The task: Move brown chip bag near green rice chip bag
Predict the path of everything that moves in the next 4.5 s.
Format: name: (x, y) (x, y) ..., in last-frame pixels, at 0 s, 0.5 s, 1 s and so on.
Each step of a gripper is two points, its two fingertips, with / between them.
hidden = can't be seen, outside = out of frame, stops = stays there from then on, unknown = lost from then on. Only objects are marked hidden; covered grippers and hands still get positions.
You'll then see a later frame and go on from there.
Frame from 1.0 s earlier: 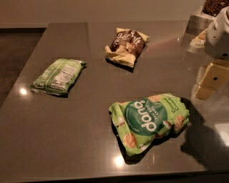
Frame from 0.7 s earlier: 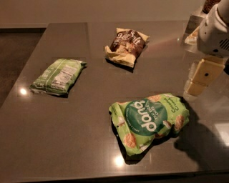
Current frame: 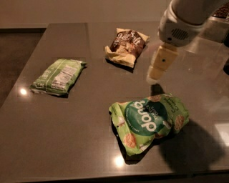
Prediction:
brown chip bag: (126, 47) (126, 47) (126, 47) (126, 47) (126, 47) (126, 46) (125, 45) (125, 45) (128, 48) (137, 58)
robot gripper with yellow fingers: (151, 83)/(160, 35) (133, 74)/(144, 31) (122, 66)/(135, 30) (124, 63)/(137, 31) (127, 65)/(138, 38) (127, 62)/(135, 42) (126, 58)/(132, 46) (127, 56)/(130, 49) (131, 54)/(133, 49) (143, 60)/(145, 55)

